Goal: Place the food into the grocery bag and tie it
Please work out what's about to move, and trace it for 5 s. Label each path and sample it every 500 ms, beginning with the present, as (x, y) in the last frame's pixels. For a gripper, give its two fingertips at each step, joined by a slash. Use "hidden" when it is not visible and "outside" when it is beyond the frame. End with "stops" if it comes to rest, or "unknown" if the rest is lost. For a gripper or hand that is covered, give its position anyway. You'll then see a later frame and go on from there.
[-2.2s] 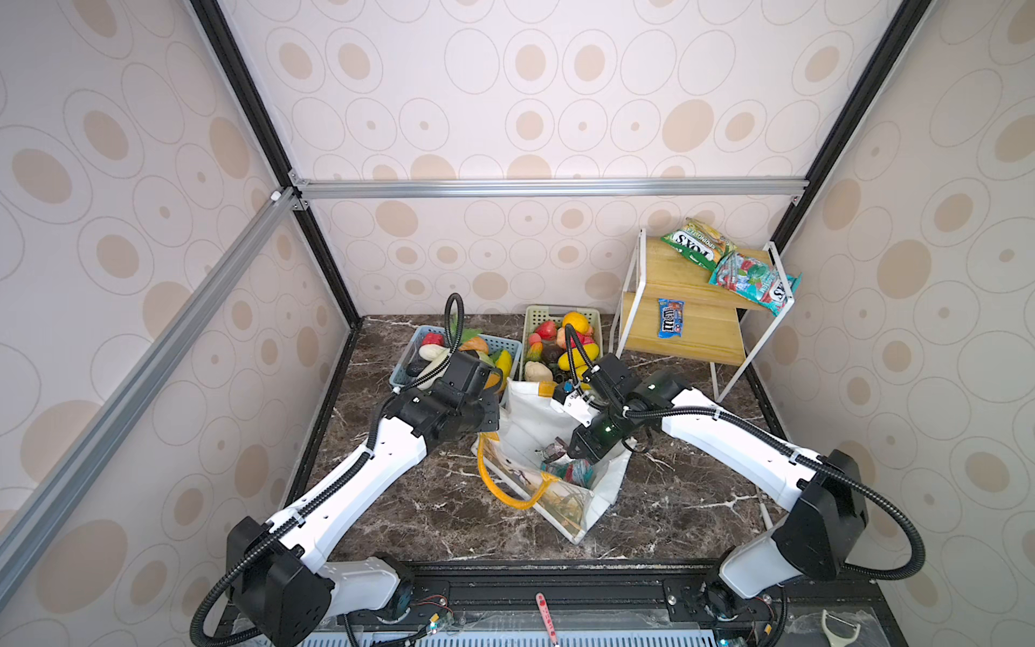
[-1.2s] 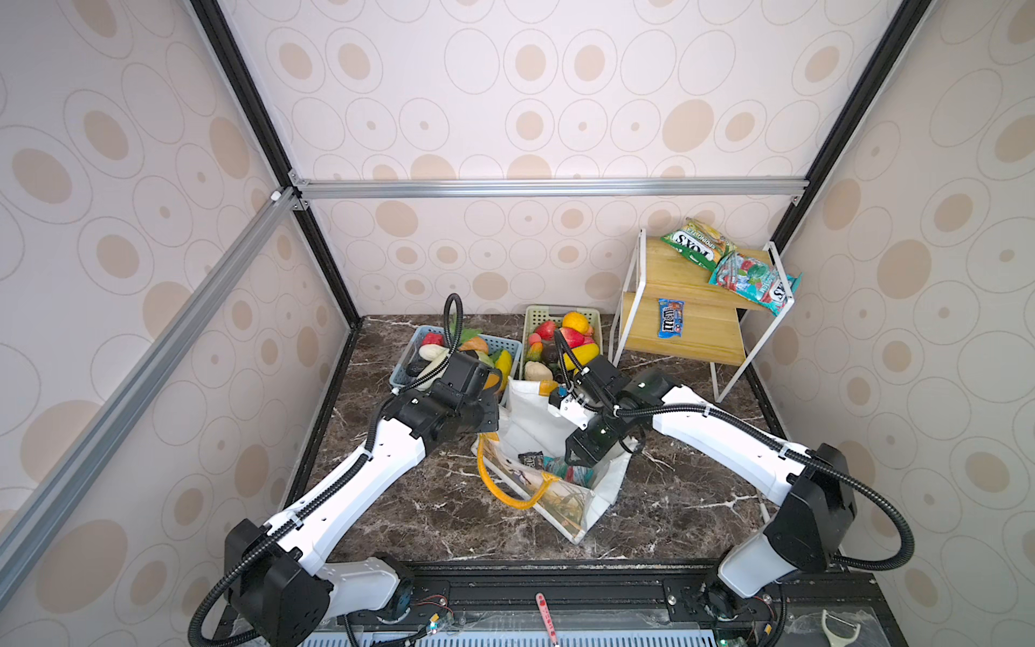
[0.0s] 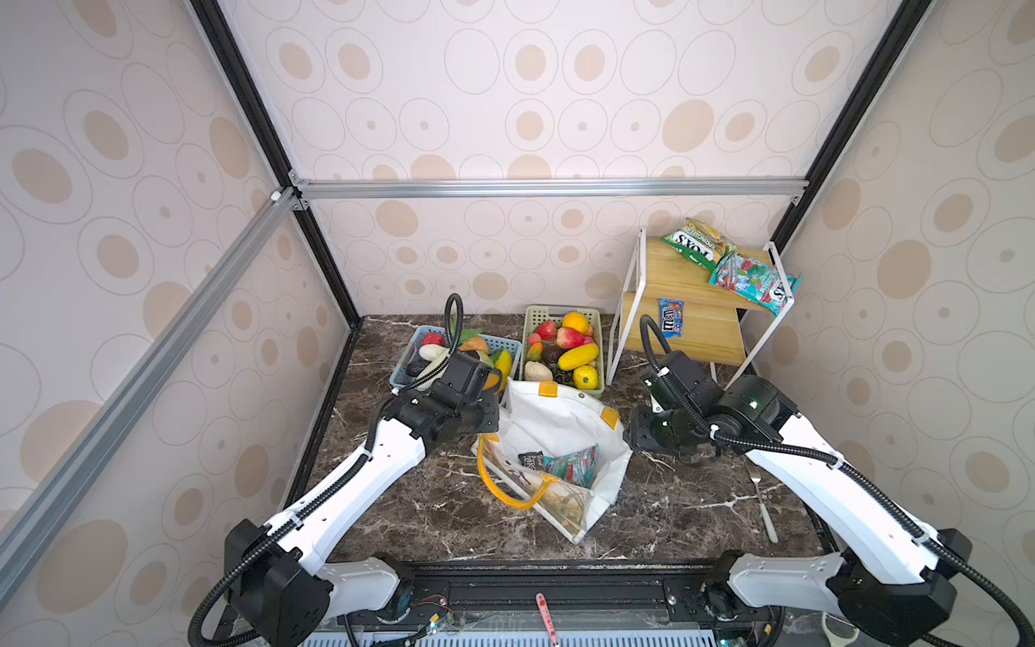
white grocery bag with yellow handles: (556, 459) (555, 458) (554, 457) (559, 451) (577, 444) (606, 440) (625, 436) stops
dark brown candy packet: (537, 461) (537, 461) (537, 460) (542, 457) (560, 455) (589, 455) (607, 451) stops
teal candy packet: (569, 467) (570, 467) (572, 466) (579, 458) (596, 450) (624, 446) (642, 443) stops
robot's left gripper: (489, 413)/(489, 413) (491, 414)/(491, 414) (493, 413)/(493, 413) (480, 414)/(502, 411) (480, 402)/(509, 399) (489, 391)/(518, 388) (498, 389)/(523, 386) (521, 370)/(547, 367) (529, 368)/(557, 364) (530, 373)/(554, 369) (531, 376)/(552, 372)
robot's right gripper: (625, 436)/(647, 439) (611, 448)/(633, 454) (611, 449)/(614, 450) (629, 438)/(629, 438) (652, 433)/(653, 433) (684, 423)/(686, 423) (706, 420)/(708, 420) (709, 424)/(711, 424) (701, 423)/(703, 424) stops

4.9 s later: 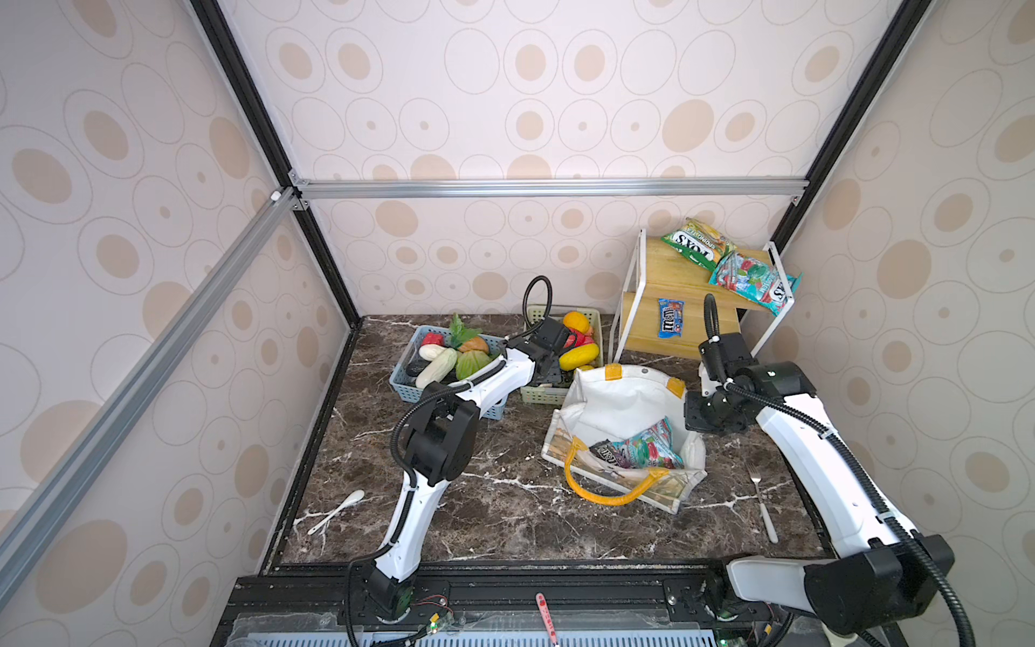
cream-colored pear: hidden (543, 378) (549, 365) (555, 351) (565, 349) (591, 364) (606, 393) (622, 422) (615, 434) (605, 441) (596, 441)
robot's left gripper: (531, 376)/(552, 372) (534, 370)/(554, 366) (541, 349)/(561, 343) (545, 342)/(566, 336) (555, 340)/(575, 334) (584, 356)/(604, 351) (617, 381)/(639, 381) (625, 409)/(647, 414) (614, 420)/(635, 427) (605, 428)/(626, 436) (598, 432)/(623, 442)

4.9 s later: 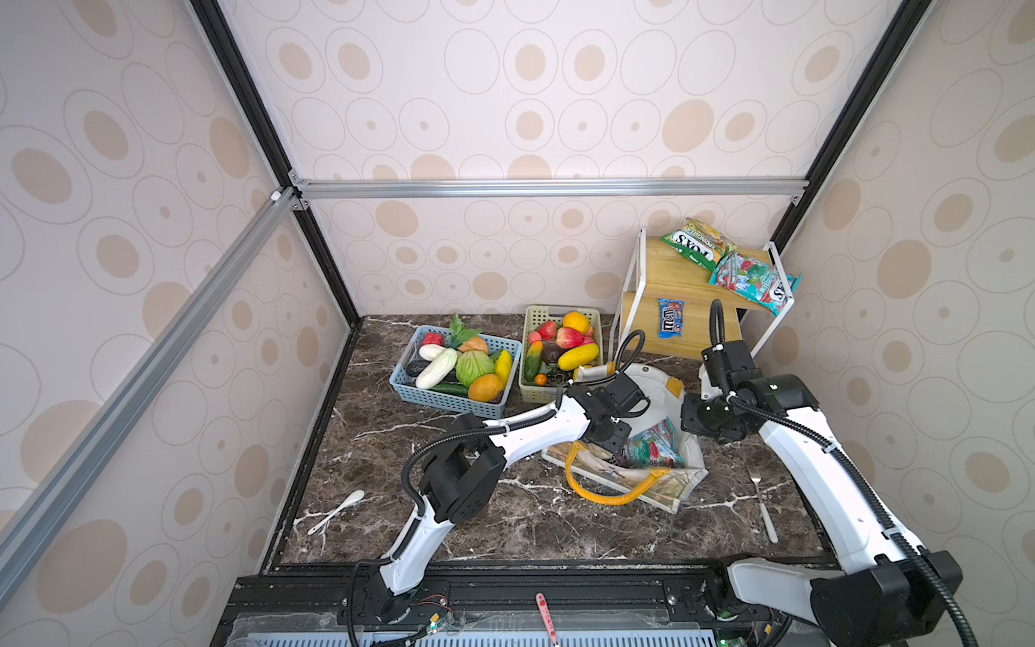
robot's left gripper: (599, 432)/(622, 442) (599, 430)/(627, 441) (618, 390)/(649, 400) (606, 362)/(638, 370) (557, 325)/(590, 328) (519, 343)/(550, 344) (527, 352)/(556, 353) (537, 354)/(564, 354) (556, 357)/(581, 354) (562, 364)/(585, 361) (570, 362)/(581, 361)

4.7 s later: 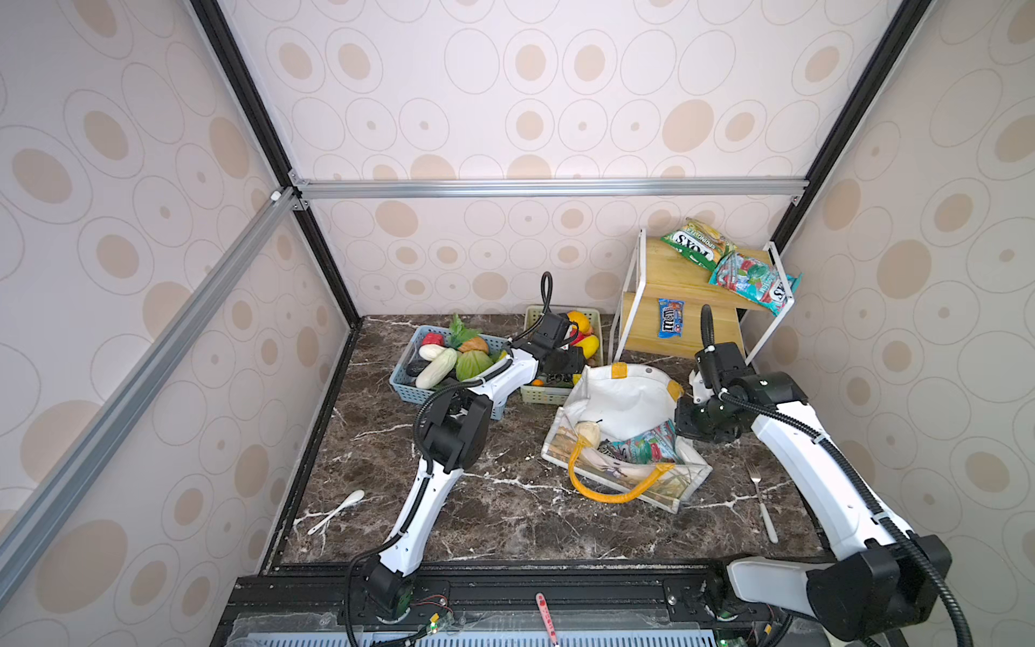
long yellow mango: (582, 349) (581, 340) (579, 332) (574, 322) (571, 314) (590, 319) (615, 346) (634, 375) (636, 399) (635, 418) (630, 428)
robot's left gripper: (567, 363)/(585, 361) (571, 358)/(580, 357) (569, 347)/(578, 347) (564, 335)/(573, 335) (562, 335)/(572, 335) (580, 342)/(591, 343) (601, 366)/(612, 369) (618, 391)/(629, 396) (619, 415)/(630, 421) (614, 430)/(625, 436) (609, 438)/(622, 445)

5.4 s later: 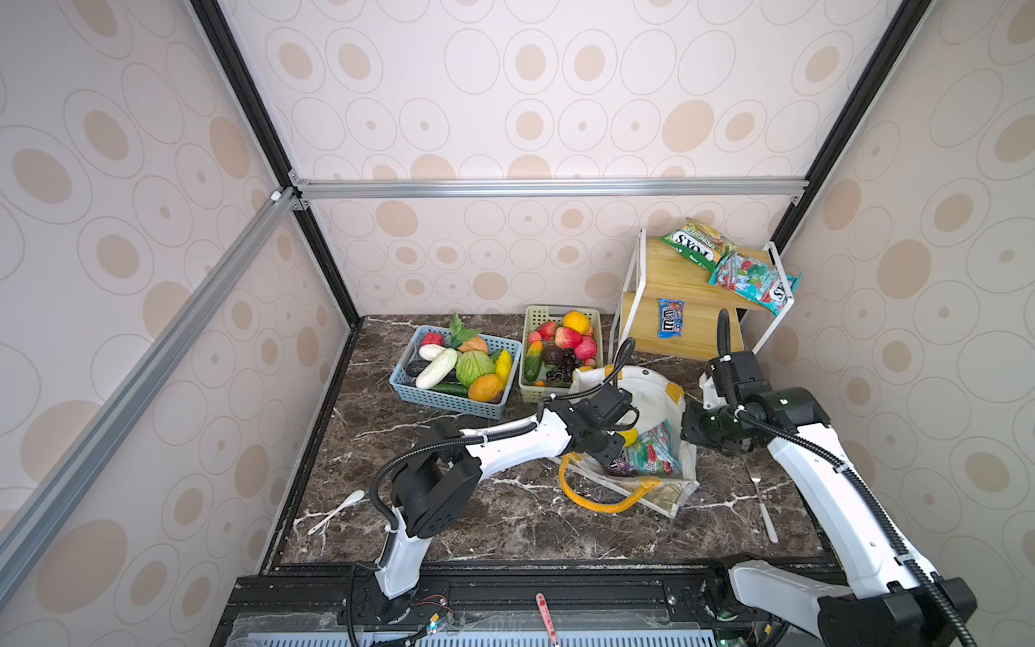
robot's left gripper: (605, 443)/(619, 451) (601, 446)/(622, 459) (607, 431)/(632, 445) (618, 400)/(646, 414) (603, 362)/(632, 372) (556, 325)/(587, 328) (532, 330)/(561, 329) (538, 351)/(565, 349) (540, 364)/(566, 361) (542, 362)/(567, 356) (544, 357)/(568, 351)

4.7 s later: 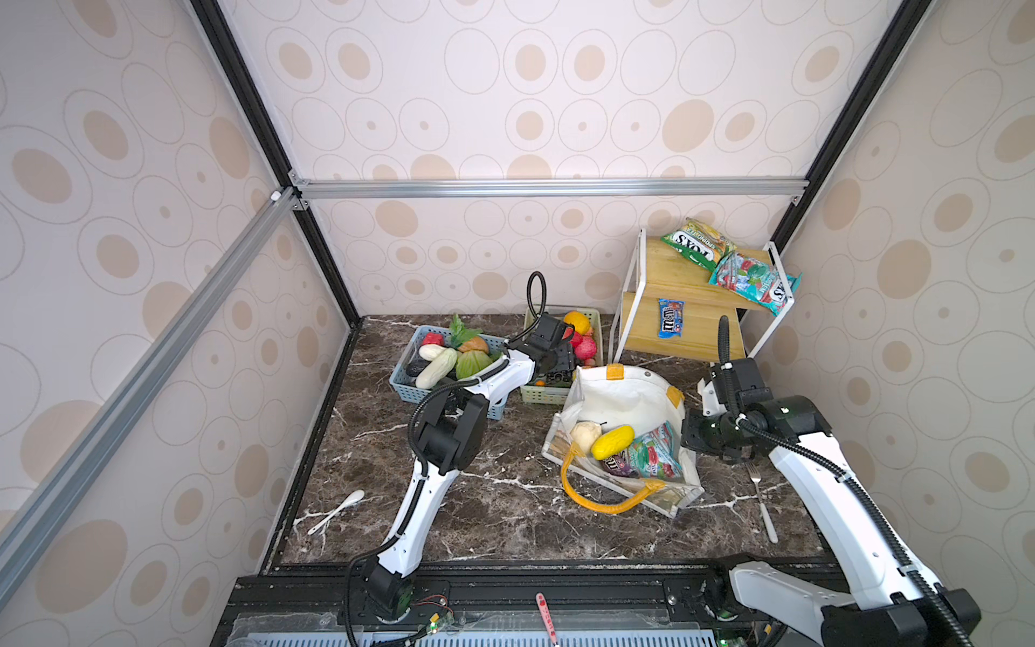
dark brown avocado: hidden hidden hidden (556, 345) (554, 336) (553, 331) (567, 338) (599, 363) (627, 391) (633, 413) (628, 428)
robot's left gripper: (543, 360)/(568, 355) (544, 356)/(564, 351) (544, 355)/(561, 350) (544, 343)/(560, 339) (542, 334)/(559, 329) (541, 332)/(559, 327) (545, 335)/(564, 330) (593, 365)/(613, 364) (619, 395)/(641, 398) (622, 412)/(644, 417) (619, 427)/(640, 434)

